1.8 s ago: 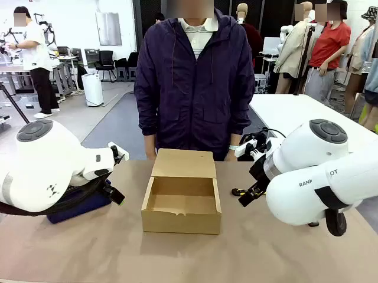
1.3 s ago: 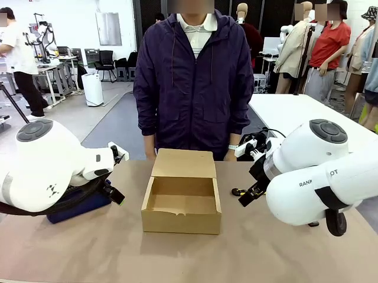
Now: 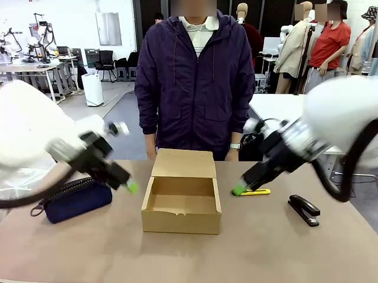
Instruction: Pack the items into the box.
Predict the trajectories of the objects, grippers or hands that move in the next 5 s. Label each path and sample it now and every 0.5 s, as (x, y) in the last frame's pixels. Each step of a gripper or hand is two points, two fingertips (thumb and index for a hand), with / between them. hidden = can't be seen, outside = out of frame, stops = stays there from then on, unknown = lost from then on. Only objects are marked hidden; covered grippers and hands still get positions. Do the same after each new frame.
hand on the left: (157, 161)/(153, 167) (157, 161)/(154, 167) (155, 162)/(152, 168) (152, 162)/(148, 168) (145, 162)/(142, 168) (144, 163)/(141, 169) (151, 162)/(147, 168) (155, 162)/(151, 168) (158, 162)/(155, 168) (161, 162)/(158, 168) (162, 161)/(158, 167)
hand on the right: (225, 162)/(228, 167) (224, 160)/(227, 166) (228, 159)/(237, 168) (230, 163)/(246, 175) (230, 165)/(245, 175) (230, 165)/(246, 175) (232, 160)/(243, 166) (230, 160)/(237, 165) (227, 162)/(232, 167) (226, 163)/(229, 169) (225, 162)/(228, 168)
robot's left gripper: (135, 194)/(119, 190) (38, 109)/(45, 135) outside outside stops
robot's right gripper: (249, 192)/(233, 196) (326, 158)/(324, 132) (369, 168)/(371, 138) (366, 162)/(369, 131) (366, 163)/(368, 132) (282, 182)/(264, 165) (286, 194)/(263, 198) (282, 195)/(259, 198) (270, 182)/(247, 185) (265, 181)/(244, 186) (263, 176)/(259, 188)

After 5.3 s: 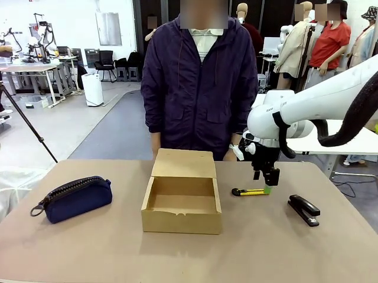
yellow utility knife: (251, 192) (251, 192) (251, 192) (251, 192) (251, 192) (252, 192) (253, 191) (252, 190) (250, 189) (253, 183) (250, 176)
robot's right gripper: (258, 180)/(266, 193) (256, 179)/(265, 192) (252, 184)/(259, 199) (251, 184)/(258, 199) (251, 187)/(257, 200) (254, 192)/(256, 198) (256, 198)/(256, 198) (256, 198)/(256, 198) (256, 194)/(256, 194) (260, 185)/(260, 185) (256, 184)/(256, 184)

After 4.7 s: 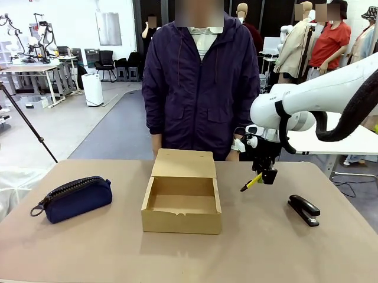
yellow utility knife: (253, 181) (248, 173) (224, 172) (187, 177) (182, 177) (184, 187) (189, 205) (190, 208) stops
hand on the right: (226, 162)/(229, 167) (226, 162)/(229, 168) (225, 162)/(228, 168) (224, 162)/(227, 168) (223, 163)/(226, 168) (224, 163)/(227, 169) (225, 163)/(228, 169) (225, 162)/(228, 168) (224, 162)/(227, 167) (219, 162)/(222, 167) (217, 162)/(220, 167)
robot's right gripper: (260, 186)/(260, 186) (254, 179)/(254, 179) (233, 179)/(233, 179) (194, 185)/(194, 185) (184, 186)/(184, 186) (185, 184)/(185, 186) (185, 180)/(185, 188) (196, 176)/(194, 186) (280, 174)/(270, 172) (324, 159)/(323, 142) (312, 145)/(320, 130)

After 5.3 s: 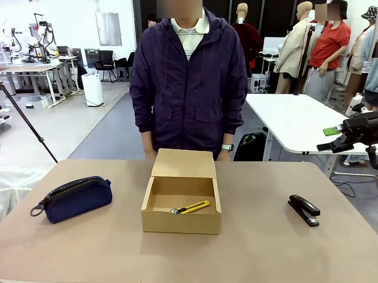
hand on the left: (157, 159)/(153, 166) (118, 138)/(107, 145) (115, 154)/(99, 166) (114, 154)/(97, 165) (118, 151)/(104, 161) (137, 152)/(128, 159) (158, 158)/(155, 162) (159, 161)/(155, 167) stops
hand on the right: (217, 162)/(220, 167) (214, 162)/(217, 167) (216, 160)/(219, 166) (219, 161)/(221, 167) (224, 163)/(227, 169) (228, 162)/(231, 168) (227, 160)/(230, 166) (226, 163)/(229, 169) stops
robot's left gripper: outside outside outside (20, 127)/(21, 155) (82, 163)/(58, 176) (79, 170)/(52, 179) (75, 173)/(52, 176) (70, 177)/(65, 165) (70, 179)/(68, 165) (71, 180)/(68, 167) (77, 205)/(75, 191)

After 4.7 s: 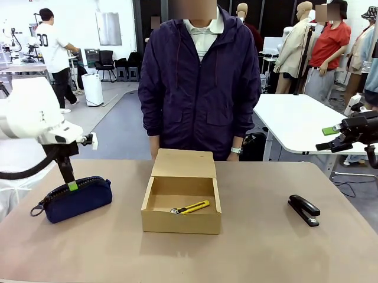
navy zippered pencil case: (76, 199) (76, 199) (76, 200) (75, 200) (69, 191) (49, 144) (50, 146) (99, 153) (156, 166) (180, 184) (181, 200)
robot's left gripper: (72, 188)/(70, 174) (80, 211)/(78, 198) (81, 211)/(79, 201) (79, 210)/(78, 206) (75, 206)/(75, 205) (55, 152)/(56, 152) (57, 157)/(58, 156) (97, 161)/(97, 161) (175, 174)/(175, 173) (180, 187)/(181, 186) (184, 211)/(184, 210)

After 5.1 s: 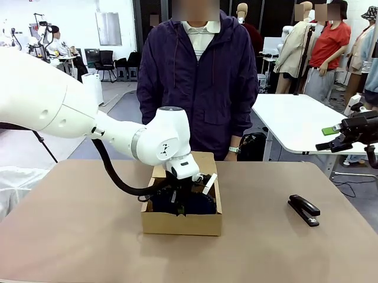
hand on the left: (159, 162)/(155, 167) (159, 162)/(155, 167) (159, 162)/(155, 167) (159, 162)/(155, 167) (159, 162)/(156, 167) (160, 161)/(157, 167) (160, 161)/(157, 167) (163, 156)/(158, 163) (165, 124)/(160, 131) (172, 127)/(165, 133) (176, 159)/(168, 166)
hand on the right: (224, 163)/(227, 169) (224, 163)/(227, 169) (224, 163)/(227, 169) (224, 163)/(227, 169) (224, 163)/(227, 169) (224, 163)/(227, 169) (224, 163)/(227, 169) (220, 158)/(223, 165) (212, 126)/(217, 131) (191, 127)/(199, 132) (183, 160)/(192, 169)
robot's left gripper: (184, 212)/(184, 212) (182, 215)/(185, 207) (179, 211)/(187, 196) (178, 207)/(186, 189) (159, 163)/(161, 148) (104, 120)/(93, 119) (25, 129)/(20, 146) (22, 140)/(19, 157) (22, 136)/(19, 154) stops

